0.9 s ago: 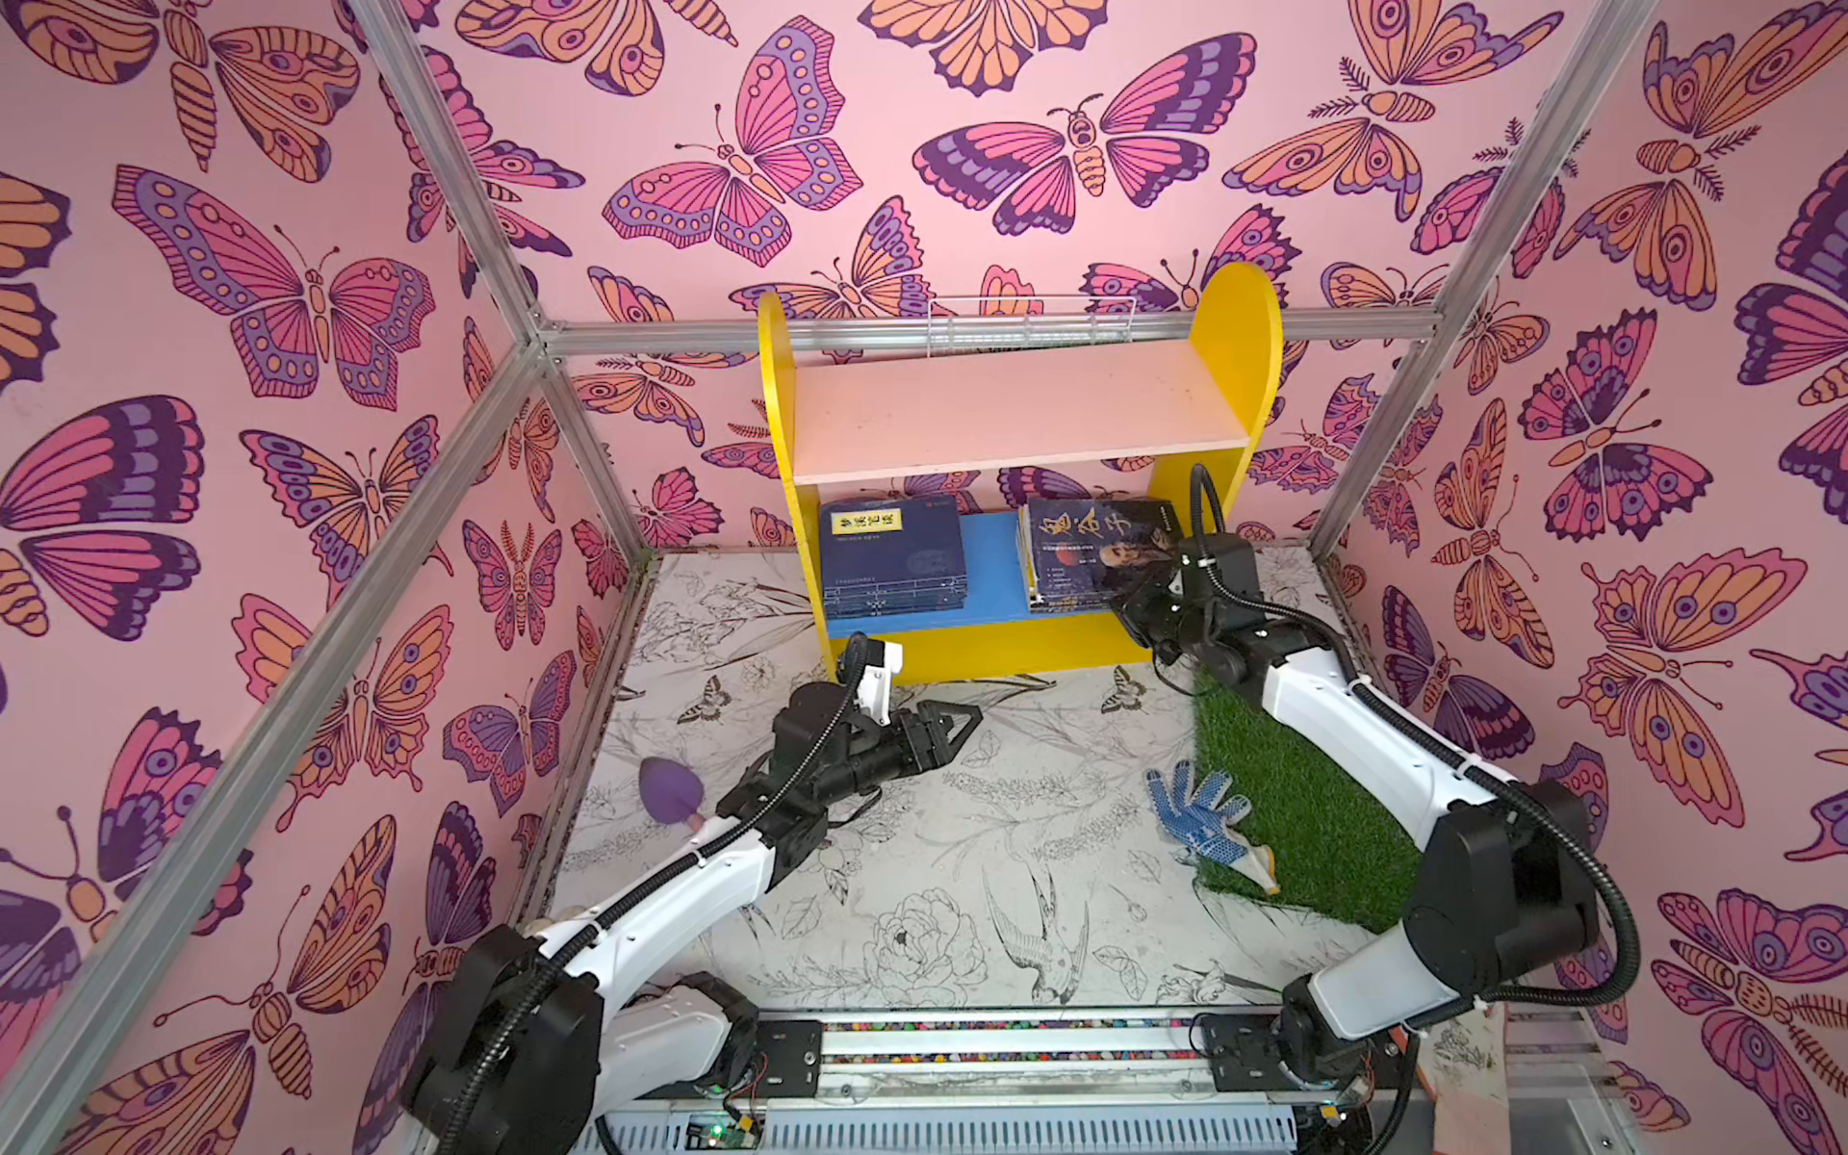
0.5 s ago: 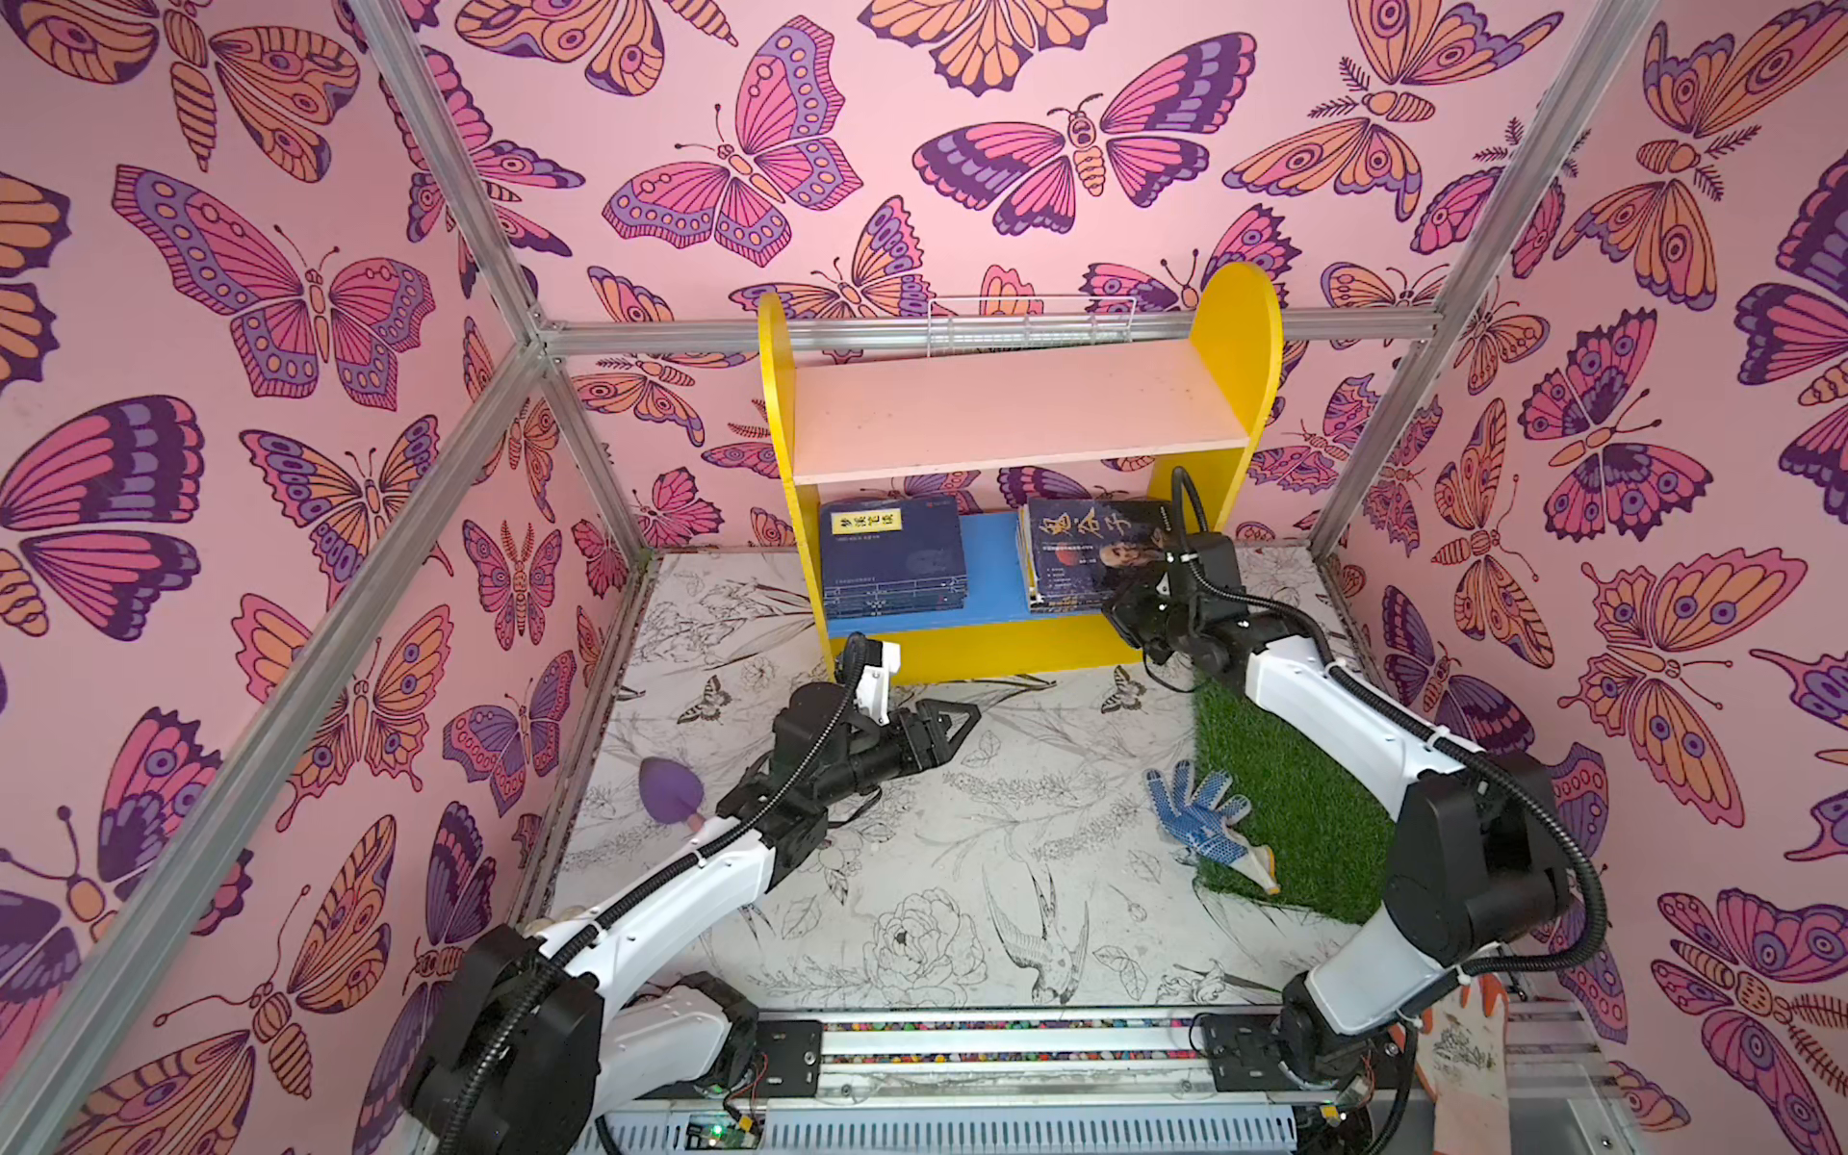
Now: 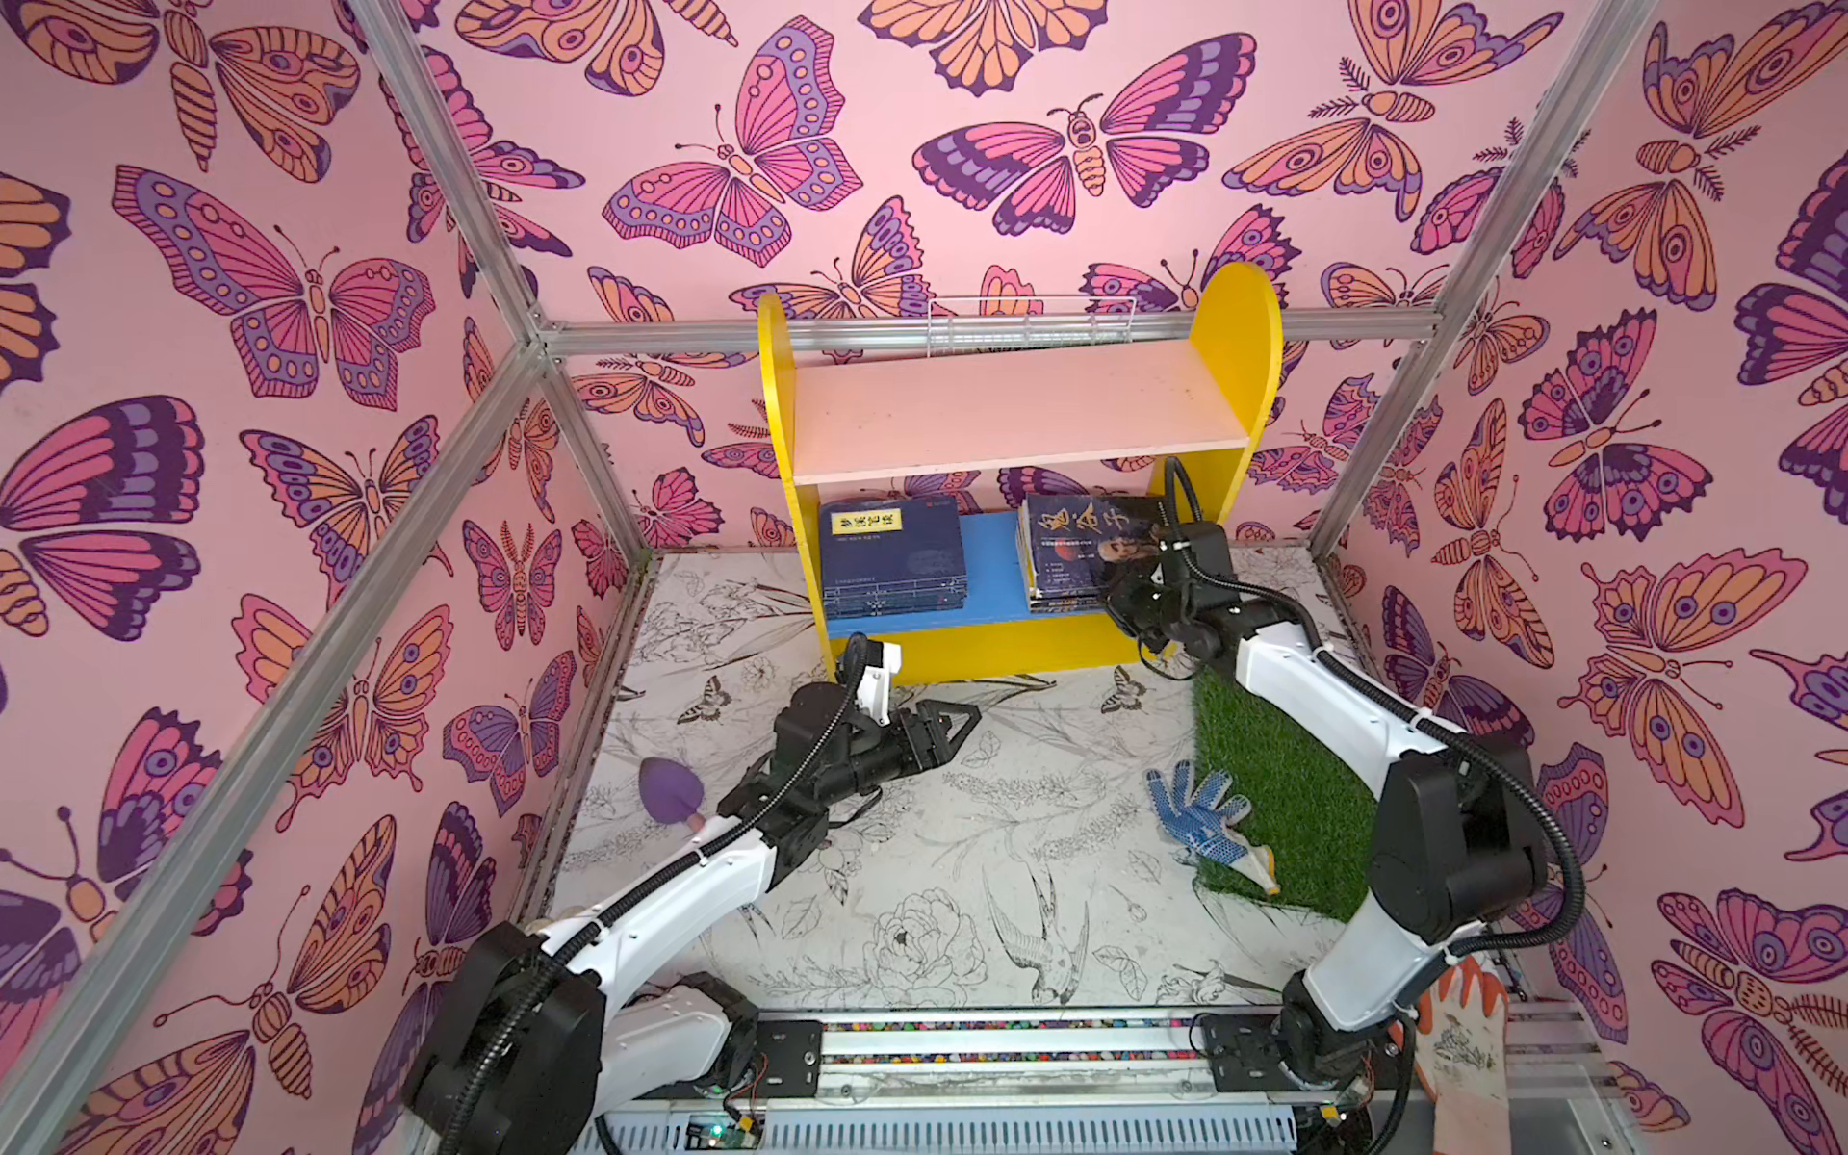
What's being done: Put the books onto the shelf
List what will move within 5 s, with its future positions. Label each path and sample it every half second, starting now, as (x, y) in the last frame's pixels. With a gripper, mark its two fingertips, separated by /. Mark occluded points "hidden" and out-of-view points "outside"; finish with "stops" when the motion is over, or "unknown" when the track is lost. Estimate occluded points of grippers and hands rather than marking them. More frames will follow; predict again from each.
left gripper: (982, 710)/(956, 751) (982, 710)/(956, 751) (981, 710)/(955, 752) (979, 710)/(953, 753) (974, 715)/(949, 757) (900, 733)/(876, 765) (791, 770)/(764, 783) (773, 808)/(743, 813) (764, 826)/(732, 828) stops
right gripper: (1097, 580)/(1103, 598) (1103, 575)/(1109, 592) (1098, 578)/(1104, 596) (1093, 582)/(1099, 599) (1094, 584)/(1100, 602) (1141, 620)/(1148, 640) (1205, 714)/(1218, 734) (1223, 796)/(1244, 806) (1237, 823)/(1261, 832) stops

